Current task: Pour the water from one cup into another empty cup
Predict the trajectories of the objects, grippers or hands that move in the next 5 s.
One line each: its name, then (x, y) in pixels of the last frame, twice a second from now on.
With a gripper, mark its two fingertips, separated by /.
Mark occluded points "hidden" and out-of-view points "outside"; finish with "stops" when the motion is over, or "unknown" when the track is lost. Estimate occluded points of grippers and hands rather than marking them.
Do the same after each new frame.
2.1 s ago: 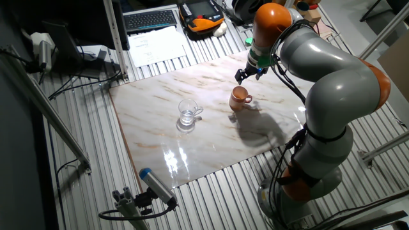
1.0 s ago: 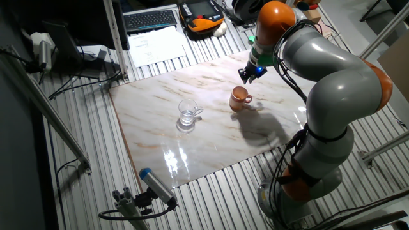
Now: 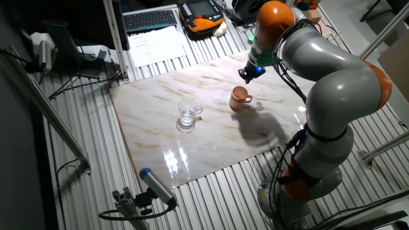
gripper: (246, 82)/(246, 82) (245, 82)/(245, 82) (243, 83)/(243, 83) (241, 84)/(241, 84) (239, 85)/(239, 85) (239, 85)/(239, 85) stops

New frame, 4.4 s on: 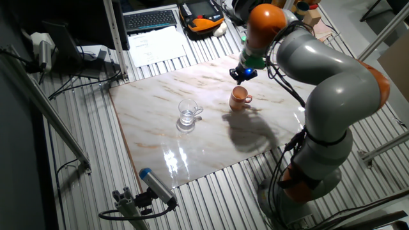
gripper: (237, 83)/(237, 83) (237, 83)/(237, 83) (234, 84)/(234, 84) (232, 85)/(232, 85) (230, 85)/(230, 85) (229, 85)/(229, 85) (228, 86)/(228, 86) (225, 89)/(225, 89) (224, 90)/(224, 90) (223, 93)/(223, 93) (222, 95)/(222, 95)

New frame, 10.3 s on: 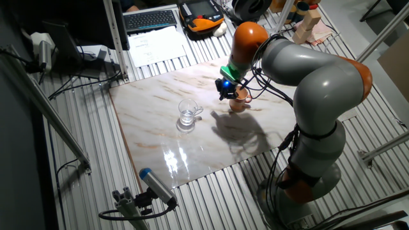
gripper: (221, 99)/(221, 99) (220, 99)/(220, 99) (220, 98)/(220, 98) (221, 99)/(221, 99) (220, 100)/(220, 100) (218, 101)/(218, 101) (217, 103)/(217, 103) (217, 104)/(217, 104) (217, 105)/(217, 105) (213, 103)/(213, 103) (212, 100)/(212, 100)

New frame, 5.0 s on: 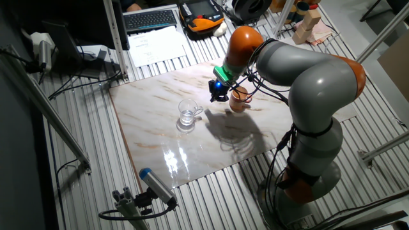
gripper: (212, 100)/(212, 100) (209, 101)/(209, 101) (208, 101)/(208, 101) (207, 102)/(207, 102) (206, 101)/(207, 103) (204, 101)/(206, 105) (203, 100)/(205, 106) (201, 100)/(202, 104) stops

